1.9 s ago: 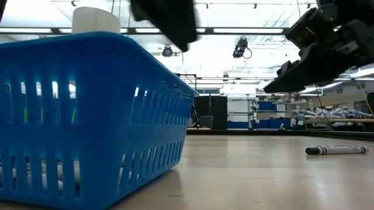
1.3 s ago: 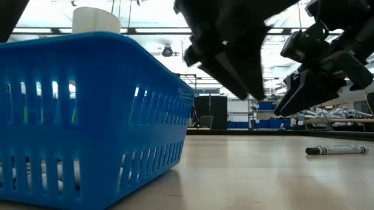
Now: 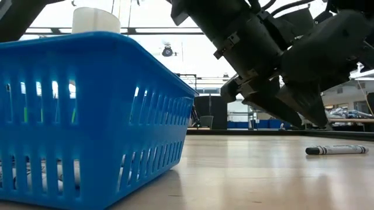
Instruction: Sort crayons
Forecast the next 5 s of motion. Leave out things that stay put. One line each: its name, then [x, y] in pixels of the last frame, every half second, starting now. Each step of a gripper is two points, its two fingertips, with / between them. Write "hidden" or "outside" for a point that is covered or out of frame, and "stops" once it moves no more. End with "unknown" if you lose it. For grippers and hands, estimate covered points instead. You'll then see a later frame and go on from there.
white crayon marker: [335, 148] [335, 148] [335, 148] [335, 148] [330, 147] [324, 147] [308, 137] [290, 125] [267, 109] [238, 86] [197, 64]
robot's left gripper: [302, 122]/[325, 121] [302, 122]/[324, 123] [310, 134]/[333, 136] [313, 138]/[337, 139] [297, 145]/[318, 148] [299, 144]/[316, 149] [299, 146]/[303, 147] [287, 133]/[287, 133] [263, 108]/[263, 108] [228, 84]/[229, 84] [195, 58]/[195, 58]
robot's right gripper: [292, 101]/[288, 102] [293, 98]/[288, 100] [292, 98]/[288, 99] [292, 98]/[288, 99] [292, 98]/[288, 99] [298, 102]/[292, 103] [298, 102]/[292, 103] [287, 92]/[285, 92] [288, 67]/[287, 67] stops

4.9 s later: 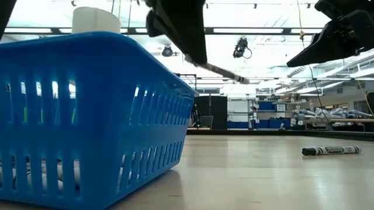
white crayon marker: [217, 70] [143, 47] hidden hidden hidden hidden hidden hidden hidden hidden hidden
white marker with black cap: [331, 151] [331, 151] [331, 151] [331, 151] [331, 151] [331, 151] [331, 151] [331, 151] [320, 149] [271, 118] hidden
robot's left gripper: [203, 64]/[203, 64] [118, 26]/[118, 25] [60, 33]/[51, 22] [123, 53]/[122, 42] [233, 79]/[251, 68] [284, 104]/[313, 98] [310, 118]/[343, 115] [317, 148]/[352, 150] [319, 153]/[330, 154] [271, 121]/[272, 121] [169, 86]/[170, 86]
robot's right gripper: [290, 65]/[288, 66] [290, 67]/[288, 67] [292, 68]/[289, 69] [291, 68]/[289, 68] [292, 69]/[289, 70] [293, 70]/[290, 71] [294, 72]/[291, 72] stops

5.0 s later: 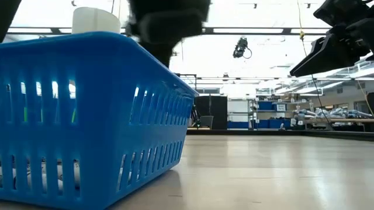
robot's left gripper: [169, 86]/[170, 86] [113, 74]/[113, 74] [86, 71]/[86, 72] [47, 103]/[47, 104] [37, 125]/[38, 128] [91, 81]/[97, 86] [154, 56]/[159, 63] [172, 86]/[170, 97] [202, 93]/[201, 103] [185, 104]/[182, 115] [177, 83]/[176, 90]
robot's right gripper: [294, 75]/[291, 74] [294, 74]/[291, 74] [295, 74]/[291, 74] [293, 73]/[290, 73] [293, 72]/[290, 72] [292, 71]/[289, 71] [287, 73]/[282, 75] [267, 85]/[261, 88] [253, 92]/[250, 95] [275, 97]/[271, 102] [302, 103]/[293, 107]

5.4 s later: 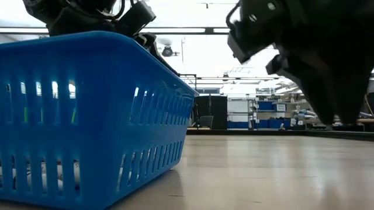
white crayon marker: hidden hidden hidden hidden hidden hidden [308, 115] [232, 61] [188, 22] [179, 23] [176, 25]
robot's left gripper: [178, 75]/[176, 80] [179, 73]/[178, 78] [179, 72]/[178, 78] [179, 72]/[178, 78] [179, 72]/[178, 78] [179, 72]/[178, 78] [179, 73]/[177, 79] [181, 72]/[177, 76] [187, 48]/[181, 49] [192, 22]/[187, 20] [193, 17]/[192, 16]
robot's right gripper: [352, 120]/[334, 120] outside outside outside outside outside [297, 114]/[295, 113] [223, 57]/[223, 57] outside/[175, 1] [169, 8]/[170, 9] [165, 10]/[167, 11]

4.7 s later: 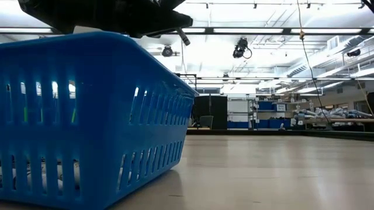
white crayon marker: [176, 25] [176, 26] [176, 47] hidden hidden hidden hidden hidden hidden hidden hidden
robot's left gripper: [192, 21]/[190, 19] [193, 17]/[192, 16] [193, 36]/[192, 36] [189, 64]/[189, 64] [186, 73]/[186, 73] [186, 79]/[186, 79] [173, 74]/[173, 73] [157, 58]/[157, 57] [131, 50]/[132, 48] [82, 89]/[83, 88] [75, 110]/[76, 109]
robot's right gripper: [166, 10]/[167, 11] [165, 10]/[166, 11] [180, 14]/[184, 18] [198, 30]/[200, 29] [211, 53]/[213, 50] [221, 85]/[224, 82] [217, 88]/[218, 87] [226, 92]/[228, 89] [235, 97]/[237, 94] [240, 100]/[240, 97] [240, 101]/[241, 98]

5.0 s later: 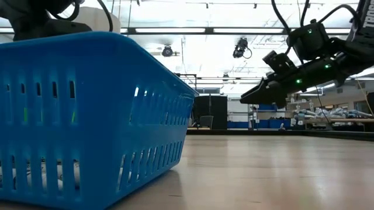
robot's left gripper: [75, 110]/[76, 109] [74, 111]/[75, 110] [64, 125]/[67, 121] [85, 100]/[83, 96] [113, 48]/[113, 43] [114, 20]/[114, 14] [110, 15]/[106, 5] [89, 3]/outside [82, 6]/outside stops
robot's right gripper: [240, 101]/[241, 98] [237, 77]/[241, 77] [235, 81]/[237, 81] [243, 60]/[244, 66] [262, 53]/[262, 62] [271, 43]/[271, 51] [279, 28]/[278, 37] stops

